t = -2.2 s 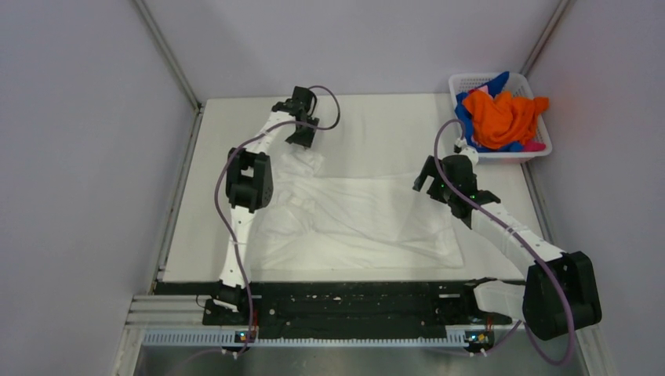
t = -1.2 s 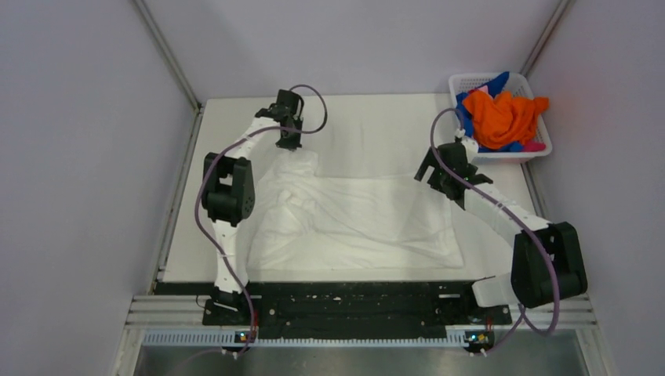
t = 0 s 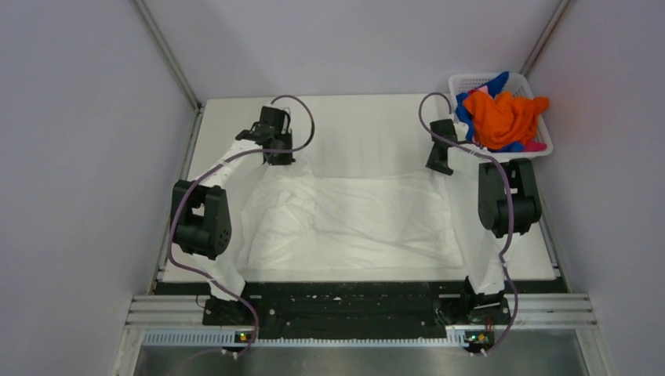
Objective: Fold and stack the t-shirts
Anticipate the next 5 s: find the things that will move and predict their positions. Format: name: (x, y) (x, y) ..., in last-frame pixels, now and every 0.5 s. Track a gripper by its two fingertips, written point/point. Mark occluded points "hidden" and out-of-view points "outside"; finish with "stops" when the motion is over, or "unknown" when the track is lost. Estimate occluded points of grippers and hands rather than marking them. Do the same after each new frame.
robot's left gripper: (290, 162)/(290, 162) (288, 164)/(288, 164) (286, 172)/(286, 172) (277, 191)/(277, 191) (263, 204)/(263, 204) (265, 229)/(265, 229) (258, 261)/(274, 251) (266, 245)/(292, 230) (279, 239)/(305, 228) (298, 240)/(323, 233) (279, 234)/(307, 227)
robot's right gripper: (436, 167)/(444, 170) (441, 168)/(441, 168) (440, 169)/(440, 169) (444, 179)/(444, 180) (452, 190)/(452, 190) (451, 210)/(451, 210) (448, 224)/(455, 226) (441, 204)/(471, 217) (433, 195)/(463, 207) stops

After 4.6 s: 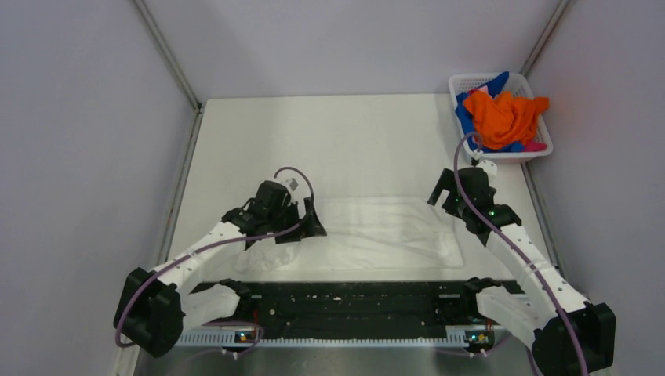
white t-shirt with brown and blue print: (350, 233) (350, 233) (350, 233) (350, 233) (350, 233) (348, 231) (340, 226) (338, 221) (337, 221) (338, 214) (344, 194)
robot's left gripper: (301, 238)/(325, 233) (274, 231)/(302, 222) (293, 226)/(319, 220) (314, 247)/(339, 246) (301, 231)/(330, 230) (272, 222)/(297, 209) (267, 198)/(290, 184) (281, 164)/(303, 153) (265, 166)/(289, 152) (278, 195)/(300, 180) (327, 128)/(344, 114)
robot's right gripper: (433, 195)/(463, 207) (433, 195)/(463, 207) (434, 194)/(464, 206) (434, 194)/(464, 206) (435, 195)/(464, 207) (432, 197)/(462, 207) (415, 204)/(443, 211) (386, 219)/(413, 217) (385, 221)/(413, 219) (385, 220)/(413, 219) (351, 247)/(376, 236)

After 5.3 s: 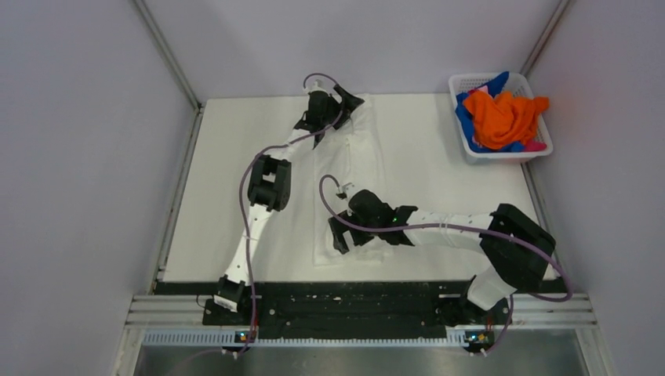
white t-shirt with brown and blue print: (347, 181) (347, 181) (347, 181) (347, 181) (347, 181) (347, 181) (347, 187) (348, 191) (347, 177) (349, 166) (348, 160)
robot's left gripper: (348, 115)/(361, 101) (335, 100)/(354, 89) (316, 164)/(341, 159) (303, 253)/(324, 249) (308, 268)/(324, 265) (316, 267)/(320, 266) (316, 272)/(316, 272) (324, 278)/(324, 278) (336, 226)/(336, 226) (322, 177)/(322, 177) (324, 151)/(324, 151)
robot's right gripper: (335, 245)/(358, 231) (351, 223)/(379, 214) (375, 249)/(396, 243) (374, 254)/(391, 248) (376, 252)/(393, 246) (379, 254)/(384, 252) (382, 265)/(383, 265) (376, 270)/(377, 270) (367, 226)/(367, 225) (368, 179)/(369, 179) (369, 160)/(369, 160)

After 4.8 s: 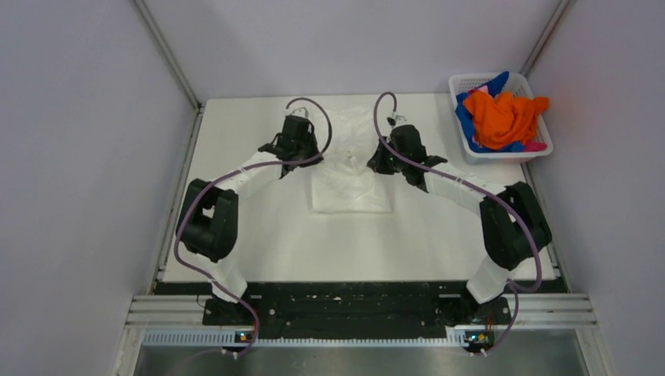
white t-shirt with brown and blue print: (348, 161) (348, 159) (348, 159) (348, 159) (348, 159) (348, 159) (348, 159) (347, 159) (346, 170) (344, 187) (341, 189)
robot's left gripper: (322, 158)/(322, 158) (323, 154)/(323, 154) (317, 155)/(338, 149) (305, 171)/(328, 161) (298, 196)/(321, 185) (304, 203)/(324, 194) (322, 204)/(323, 204) (323, 204)/(323, 204) (322, 206)/(322, 206) (306, 232)/(306, 232) (306, 197)/(306, 197)
robot's right gripper: (369, 163)/(369, 163) (370, 159)/(370, 159) (361, 155)/(380, 158) (344, 174)/(368, 172) (331, 166)/(354, 164) (352, 144)/(377, 145) (386, 169)/(414, 174) (384, 203)/(398, 206) (383, 208)/(384, 208) (383, 232)/(383, 232) (380, 193)/(380, 193)

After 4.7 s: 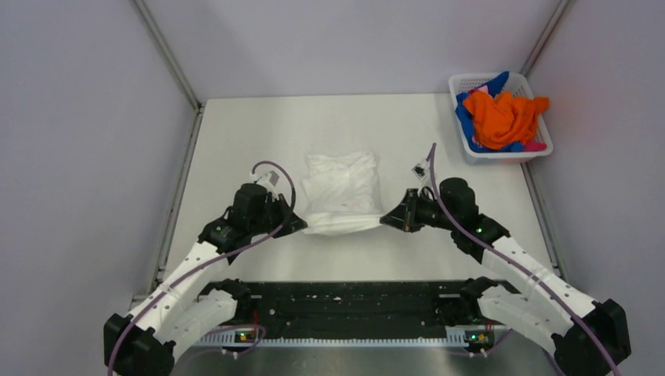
white t-shirt with brown and blue print: (342, 193) (340, 185) (339, 174) (340, 166) (340, 160) (340, 160) (340, 160) (343, 172) (342, 190) stops
robot's left gripper: (305, 224)/(305, 224) (308, 172)/(308, 172) (311, 145)/(311, 145) (317, 137)/(318, 136) (308, 135)/(327, 127) (321, 131)/(342, 124) (323, 133)/(342, 123) (312, 156)/(332, 145) (300, 166)/(323, 155) (317, 192)/(338, 182) (313, 203)/(334, 193)
robot's right gripper: (381, 219)/(381, 219) (381, 176)/(382, 176) (383, 158)/(383, 158) (379, 145)/(379, 146) (373, 134)/(389, 138) (351, 140)/(367, 144) (347, 136)/(362, 141) (345, 147)/(359, 152) (344, 154)/(360, 158) (343, 191)/(358, 194) (347, 198)/(363, 201)

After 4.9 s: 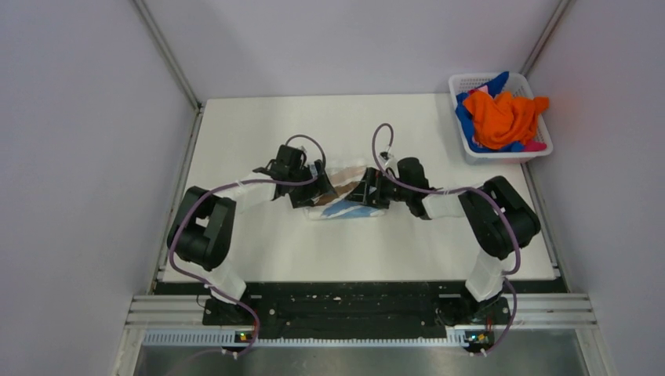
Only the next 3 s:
white t-shirt with brown and blue print: (344, 190) (344, 189) (337, 186) (292, 165) (249, 143) (235, 137) (234, 137)
robot's left gripper: (314, 203)/(335, 193) (296, 194)/(320, 186) (311, 186)/(311, 186) (262, 146)/(262, 146) (217, 135)/(217, 135) (191, 130)/(213, 124) (210, 116)/(235, 104)
robot's right gripper: (346, 199)/(361, 202) (372, 165)/(390, 168) (406, 165)/(428, 173) (416, 166)/(441, 175) (429, 166)/(456, 176) (427, 171)/(455, 181) (427, 175)/(454, 186)

